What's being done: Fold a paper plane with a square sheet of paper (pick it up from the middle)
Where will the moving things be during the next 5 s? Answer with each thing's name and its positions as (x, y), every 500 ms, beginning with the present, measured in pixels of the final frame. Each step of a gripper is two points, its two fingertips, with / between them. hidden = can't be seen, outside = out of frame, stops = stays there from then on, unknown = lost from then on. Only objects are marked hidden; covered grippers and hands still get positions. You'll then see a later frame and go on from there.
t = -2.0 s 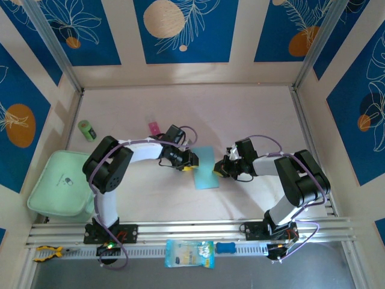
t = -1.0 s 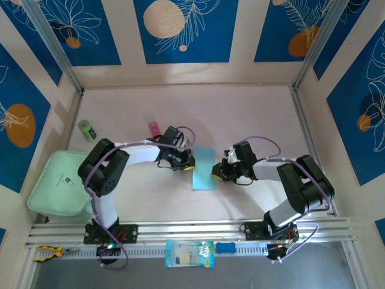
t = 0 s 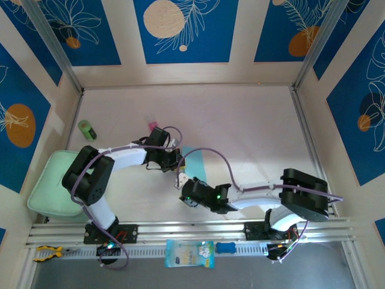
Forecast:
robot's left gripper: (185, 166)/(185, 166) (185, 166)/(185, 166) (185, 166)/(185, 166) (185, 166)/(185, 166) (185, 166)/(185, 166) (177, 166)/(185, 162) (170, 158)/(178, 154) (180, 152)/(183, 151) (188, 158)/(190, 158) (186, 164)/(188, 164) (186, 164)/(188, 164)
robot's right gripper: (185, 192)/(192, 182) (186, 189)/(192, 179) (190, 184)/(195, 178) (192, 181)/(195, 178) (192, 181)/(193, 180) (191, 180)/(192, 180) (191, 178)/(191, 178) (188, 182)/(188, 181) (188, 184)/(188, 184) (191, 182)/(191, 182) (194, 179)/(194, 179)

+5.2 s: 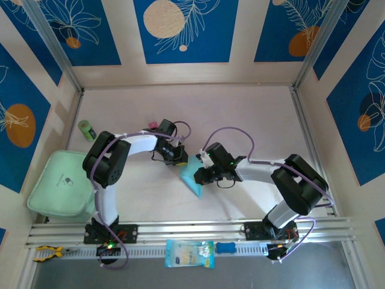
robot's left gripper: (186, 164)/(188, 164) (186, 164)/(188, 164) (186, 164)/(188, 164) (186, 164)/(188, 164) (186, 164)/(188, 164) (186, 164)/(188, 164) (186, 164)/(187, 164) (186, 164)/(188, 164) (185, 162)/(189, 160) (187, 166)/(188, 166) (192, 172)/(192, 172)

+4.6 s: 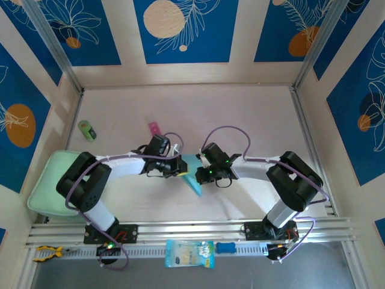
robot's left gripper: (188, 171)/(188, 171) (191, 173)/(191, 173) (190, 176)/(190, 176) (188, 179)/(188, 179) stops
robot's right gripper: (199, 178)/(199, 178) (198, 178)/(199, 178) (198, 178)/(199, 178) (198, 178)/(199, 178) (197, 174)/(204, 173) (190, 187)/(191, 187) (188, 187)/(188, 187) (191, 190)/(191, 190) (192, 191)/(192, 191) (195, 195)/(196, 195) (198, 193)/(199, 193)

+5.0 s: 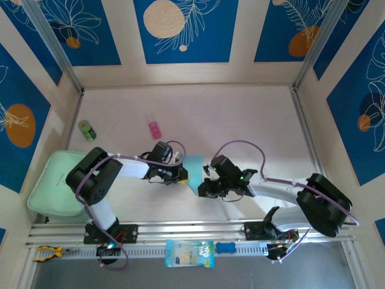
robot's left gripper: (188, 179)/(189, 179) (189, 179)/(189, 179) (191, 178)/(191, 178) (188, 183)/(188, 182) (184, 178)/(184, 178) (178, 172)/(178, 172) (176, 169)/(176, 168) (189, 174)/(190, 174) (187, 178)/(187, 178) stops
robot's right gripper: (199, 194)/(199, 194) (191, 186)/(191, 186) (192, 189)/(193, 189) (193, 190)/(193, 190) (193, 190)/(193, 190) (193, 190)/(193, 190) (195, 190)/(195, 190) (195, 190)/(196, 190) (194, 187)/(195, 187) (197, 191)/(198, 191) (205, 198)/(205, 198)

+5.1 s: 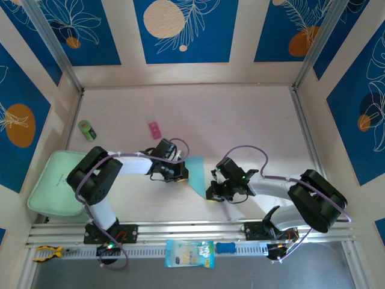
robot's left gripper: (187, 178)/(188, 178) (179, 177)/(183, 175) (170, 174)/(177, 171) (171, 175)/(177, 171) (174, 173)/(180, 169) (179, 171)/(183, 167) (182, 168)/(183, 167) (179, 167)/(179, 167) stops
robot's right gripper: (207, 198)/(207, 198) (206, 183)/(209, 183) (198, 180)/(203, 181) (198, 178)/(199, 178) (199, 177)/(200, 178) (199, 178)/(200, 178) (200, 179)/(201, 179) (201, 178)/(209, 179) (191, 188)/(199, 182) (191, 185)/(198, 179) (194, 184)/(198, 180)

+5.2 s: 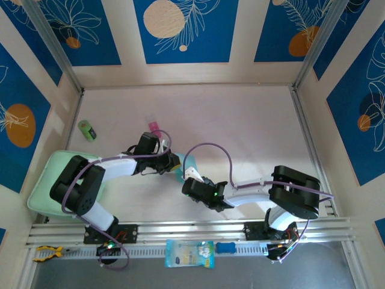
robot's right gripper: (195, 184)/(198, 181) (196, 184)/(199, 181) (195, 185)/(199, 182) (196, 184)/(200, 181) (197, 183)/(198, 182) (196, 184)/(197, 184) (193, 184)/(193, 184) stops

